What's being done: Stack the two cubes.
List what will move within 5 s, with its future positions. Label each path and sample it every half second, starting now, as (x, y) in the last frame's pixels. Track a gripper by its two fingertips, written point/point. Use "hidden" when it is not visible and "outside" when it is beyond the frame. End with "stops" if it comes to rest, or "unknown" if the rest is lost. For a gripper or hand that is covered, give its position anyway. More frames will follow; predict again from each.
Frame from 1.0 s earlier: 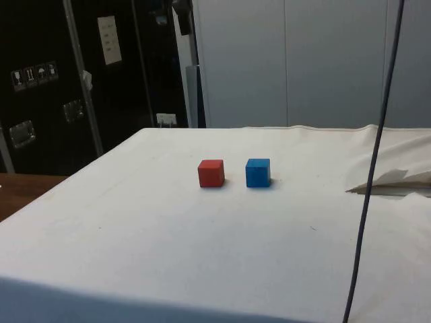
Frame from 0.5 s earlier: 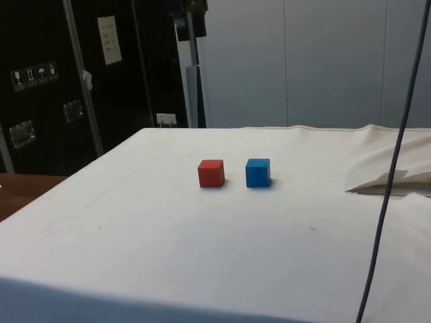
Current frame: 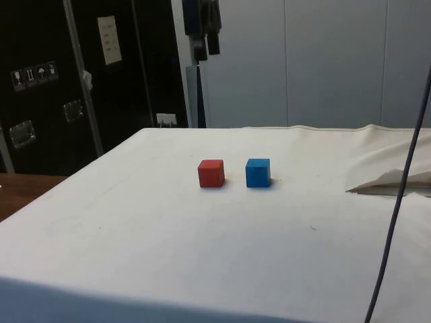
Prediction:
blue cube: (258, 173) (258, 173) (258, 173) (258, 173) (258, 173) (258, 173) (258, 172) (257, 169) (253, 160) (245, 142) (238, 124)
robot gripper: (201, 58)/(214, 52) (215, 80)/(226, 72) (230, 102)/(238, 92) (241, 118)/(247, 107) (247, 138)/(252, 125) (253, 158)/(257, 142) (258, 173)/(261, 157) (259, 176)/(261, 164) (255, 167)/(257, 156) (246, 149)/(249, 137) (239, 131)/(242, 120)

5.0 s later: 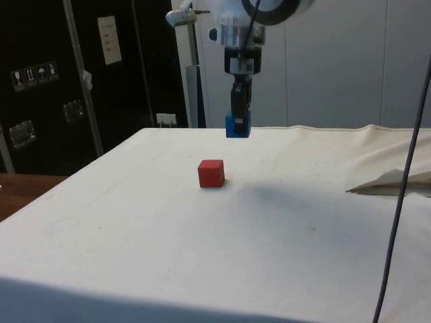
blue cube: (238, 124) (226, 115) (212, 117) (208, 128) (207, 140) (208, 150) (208, 155) stops
robot gripper: (239, 131)/(242, 120) (227, 121)/(231, 111) (212, 123)/(216, 113) (209, 134)/(213, 123) (208, 147)/(212, 136) (208, 158)/(213, 146) (208, 162)/(213, 150) (207, 162)/(212, 150) (206, 162)/(212, 148) (203, 154)/(211, 140) (197, 140)/(205, 127)

